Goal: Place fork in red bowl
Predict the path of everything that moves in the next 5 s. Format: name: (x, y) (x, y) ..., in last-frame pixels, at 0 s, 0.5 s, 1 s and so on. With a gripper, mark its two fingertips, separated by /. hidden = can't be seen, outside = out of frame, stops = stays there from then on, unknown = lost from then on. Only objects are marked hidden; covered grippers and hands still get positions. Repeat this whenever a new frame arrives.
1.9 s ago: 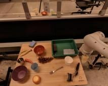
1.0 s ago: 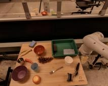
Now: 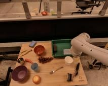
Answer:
robot's right gripper: (75, 63)/(70, 51) (71, 63)/(65, 52) (69, 63)/(63, 52) (67, 63)/(60, 53) (64, 63)/(57, 54) (64, 64)/(57, 54) (63, 65)/(56, 55) (63, 65)/(56, 56) (62, 66)/(56, 57) (62, 67)/(56, 58) (63, 68)/(57, 59)

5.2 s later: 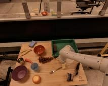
metal fork: (56, 70) (56, 70) (56, 70) (56, 70) (57, 69) (57, 68) (57, 67) (56, 65) (55, 62) (55, 60) (54, 58)
robot's right gripper: (63, 68)/(57, 59) (61, 69)/(55, 59) (59, 70)/(52, 60) (56, 73)/(51, 63) (55, 70)/(53, 66) (55, 68)/(55, 67) (55, 67)/(55, 67) (55, 66)/(54, 64) (54, 64)/(53, 62) (53, 61)/(52, 60) (52, 58)/(52, 57)

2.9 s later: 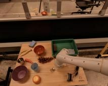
metal fork: (57, 68) (56, 65) (56, 63) (55, 61) (54, 58) (53, 56) (52, 54) (52, 51) (51, 49) (50, 47) (49, 44)
robot's right gripper: (55, 68)/(55, 67) (55, 66)/(54, 65) (55, 66)/(53, 62) (53, 62)/(53, 61) (52, 59)/(52, 58) (52, 56)/(52, 55) (52, 55)/(51, 54) (52, 52)/(51, 51) (51, 50)/(50, 49) (50, 48)/(49, 47) (49, 46)/(48, 45)

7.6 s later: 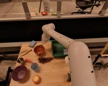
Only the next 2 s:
metal fork: (44, 41) (43, 42) (43, 42) (42, 44) (40, 45)
robot's right gripper: (44, 44)/(43, 43) (43, 44)/(42, 43) (43, 45)/(42, 44) (42, 46)/(41, 46) (41, 48)/(39, 46)

